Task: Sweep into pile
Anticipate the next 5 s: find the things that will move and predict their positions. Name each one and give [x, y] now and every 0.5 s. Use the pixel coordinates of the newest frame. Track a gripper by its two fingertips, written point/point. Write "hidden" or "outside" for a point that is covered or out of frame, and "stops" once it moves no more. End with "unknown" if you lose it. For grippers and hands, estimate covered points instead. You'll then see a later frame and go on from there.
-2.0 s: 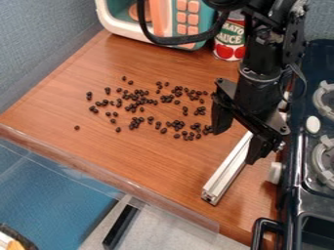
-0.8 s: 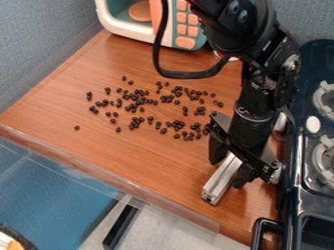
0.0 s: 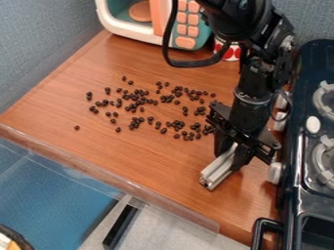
silver aluminum bar: [236, 154] [228, 149] [198, 137] [175, 129] [145, 123] [128, 109] [140, 97] [189, 94] [224, 108] [242, 112] [242, 115]
black beans: [156, 109] [155, 109] [154, 108] [150, 107] [147, 105] stops
black robot gripper: [219, 157]/[235, 169] [211, 151]/[226, 163] [181, 139]/[196, 149] [158, 132]/[173, 141] [128, 127]/[143, 135] [113, 112]/[128, 119] [126, 100]/[144, 105] [175, 96]/[195, 103] [212, 114]/[232, 120] [229, 120]/[249, 124] [230, 121]/[248, 127]

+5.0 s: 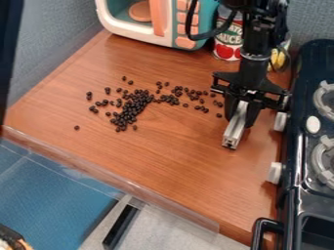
silver aluminum bar: [242, 115] [232, 109] [226, 107] [202, 103] [177, 99] [153, 96] [135, 97] [117, 97] [117, 90] [139, 76] [152, 78]
black beans: [147, 104] [147, 104] [146, 104] [139, 104] [133, 103] [126, 103] [116, 103] [103, 103] [97, 104] stops
black robot gripper: [230, 121]/[248, 127] [221, 116]/[239, 121] [216, 114]/[234, 118] [192, 110]/[210, 114] [167, 106]/[186, 109] [143, 102]/[161, 104] [126, 102]/[145, 104] [108, 103]/[127, 104] [107, 97]/[127, 98] [129, 83]/[149, 84] [143, 86]/[162, 86]

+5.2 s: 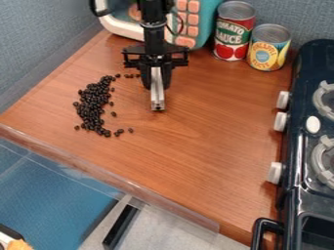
silver aluminum bar: [157, 81] [163, 80] [167, 81] [150, 83] [123, 85] [124, 85] [152, 88] [165, 109] [155, 118] [141, 121] [118, 115]
black robot gripper: [147, 89]/[166, 88] [154, 88]/[172, 87] [158, 89]/[176, 89] [141, 91]/[160, 90] [114, 93]/[133, 92] [115, 93]/[135, 92] [142, 94]/[162, 96] [155, 113]/[172, 120] [141, 121]/[157, 130] [125, 124]/[140, 133] [102, 118]/[118, 128]

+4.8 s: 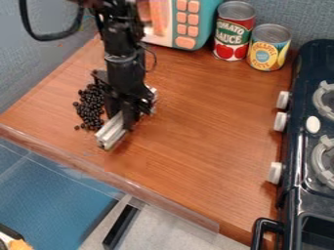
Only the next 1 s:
silver aluminum bar: [128, 116] [119, 113] [171, 115]
black robot gripper: [112, 120]/[127, 129] [102, 116]/[118, 126] [156, 120]/[172, 129]

